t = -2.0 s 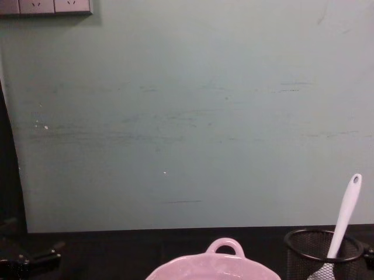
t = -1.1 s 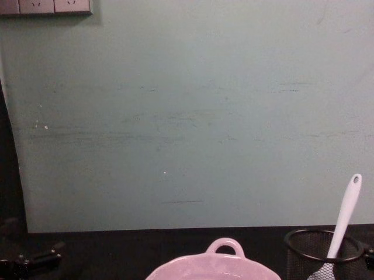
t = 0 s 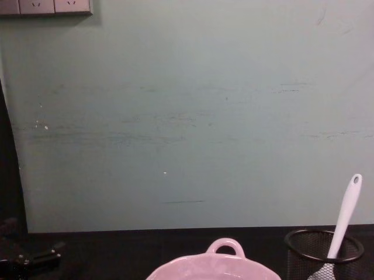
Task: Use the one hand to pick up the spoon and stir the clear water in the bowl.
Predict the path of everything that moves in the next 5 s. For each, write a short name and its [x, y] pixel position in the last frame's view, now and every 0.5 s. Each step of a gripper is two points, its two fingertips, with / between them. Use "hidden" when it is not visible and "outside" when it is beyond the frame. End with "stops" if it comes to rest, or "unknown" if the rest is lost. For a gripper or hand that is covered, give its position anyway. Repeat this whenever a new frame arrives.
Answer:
white silicone spatula: [335, 246] [335, 246] [335, 246] [335, 246] [335, 246] [335, 238] [333, 203] [332, 167] [331, 147] [324, 147] [287, 152]
robot's right gripper: outside [373, 224]/outside [347, 192]/outside [339, 179]/[362, 202] [339, 178]/[353, 194] [347, 184]/[351, 189] [345, 167]/[349, 169] [333, 97]/[337, 98] [328, 75]/[332, 75] [328, 77]/[332, 78] [269, 70]/[273, 70]

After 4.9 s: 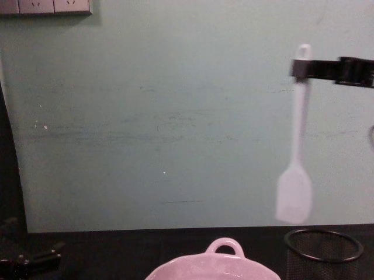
white silicone spatula: [297, 142] [246, 190] [204, 225] [187, 237] [216, 230] [221, 235] [186, 236] [186, 231] [220, 229] [221, 236] [195, 236]
robot's right gripper: [293, 69]/[297, 69] [221, 117]/[226, 116] [191, 169]/[197, 167] [172, 170]/[177, 168] [210, 162]/[215, 160] [215, 170]/[219, 169] [172, 170]/[178, 169] [173, 162]/[178, 160] [216, 159]/[220, 158] [209, 172]/[214, 171] [174, 171]/[179, 170]

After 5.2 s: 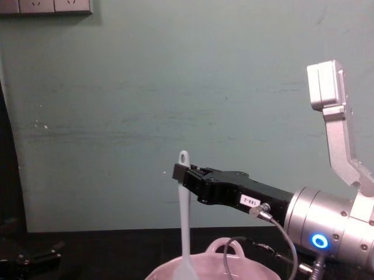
white silicone spatula: [185, 236] [228, 229] [233, 235] [198, 237] [201, 234] [230, 231] [226, 236] [183, 237] [190, 234] [232, 230] [224, 236]
robot's right gripper: [179, 170]/[183, 169] [223, 162]/[228, 161] [224, 169]/[229, 168] [188, 172]/[193, 170] [180, 167]/[185, 166] [226, 162]/[231, 161] [219, 172]/[224, 171] [173, 173]/[178, 172] [176, 167]/[181, 166] [226, 163]/[231, 162] [224, 167]/[229, 166]

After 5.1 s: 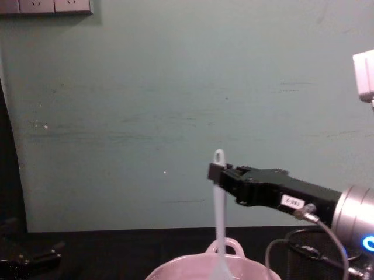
white silicone spatula: [221, 237] [173, 238] [184, 234] [224, 228] [226, 231] [182, 237] [173, 233] [219, 228] [212, 230] [183, 233] [248, 193]
robot's right gripper: [213, 170]/[218, 169] [158, 172]/[164, 171] [175, 167]/[180, 167] [226, 157]/[230, 157] [226, 165]/[231, 164] [166, 170]/[171, 169] [154, 166]/[159, 165] [207, 160]/[212, 159] [203, 167]/[208, 166] [171, 165]/[176, 164] [240, 80]/[245, 80]

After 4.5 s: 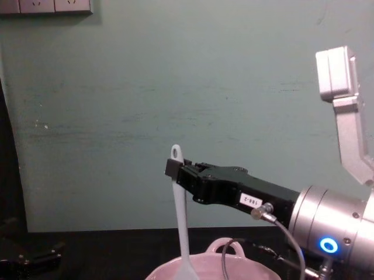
white silicone spatula: [183, 233] [248, 193] [313, 154] [329, 190] [340, 228] [338, 233] [335, 238] [335, 243] stops
robot's right gripper: [171, 165]/[176, 164] [240, 80]/[245, 80] [318, 69]/[323, 69] [335, 125]/[339, 126] [356, 162]/[359, 165] [353, 171]/[356, 174] [348, 177]/[352, 180] [344, 176]/[359, 187] [355, 197]/outside outside outside

